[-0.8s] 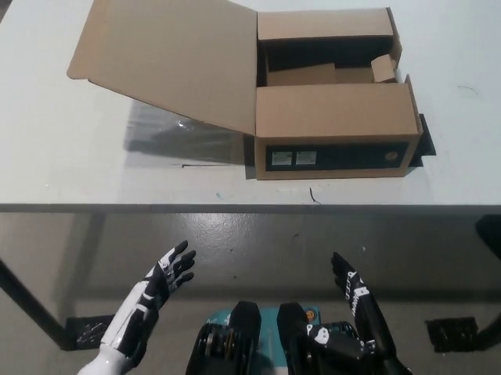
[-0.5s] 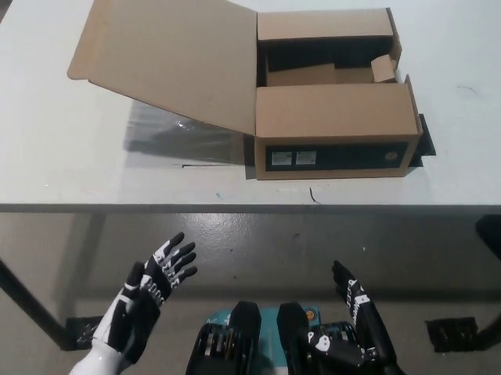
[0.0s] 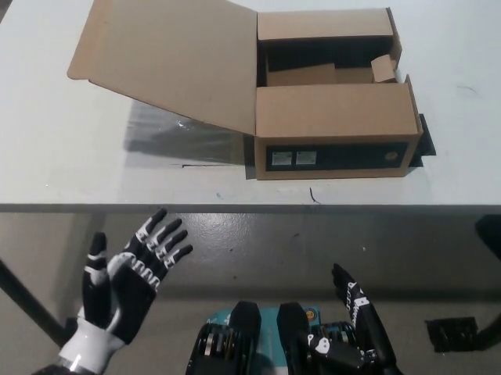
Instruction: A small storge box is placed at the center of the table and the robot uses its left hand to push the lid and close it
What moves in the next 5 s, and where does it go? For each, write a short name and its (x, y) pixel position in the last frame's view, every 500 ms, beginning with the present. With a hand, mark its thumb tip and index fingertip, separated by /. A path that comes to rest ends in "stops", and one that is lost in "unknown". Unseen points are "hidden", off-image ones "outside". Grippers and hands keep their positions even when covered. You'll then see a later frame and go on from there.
brown cardboard box lid: (172, 53) (172, 53) (172, 53) (172, 53) (172, 53) (187, 46) (235, 34) (310, 47) (342, 66) stops
left robot hand: (99, 234)/(164, 210) (59, 195)/(142, 175) (46, 165)/(136, 145) (40, 142)/(133, 122) (55, 129)/(138, 115) (52, 58)/(136, 49) (87, 0)/(173, 0) (203, 3)/(278, 12) (236, 23)/(301, 44) (222, 56)/(292, 71) (170, 94)/(250, 93)
right robot hand: (303, 339)/(336, 265) (303, 339)/(335, 266) (300, 331)/(333, 257) (298, 323)/(331, 248) (298, 320)/(333, 244) (298, 318)/(332, 241) (297, 318)/(331, 241) (294, 318)/(328, 241) (293, 319)/(325, 241) stops

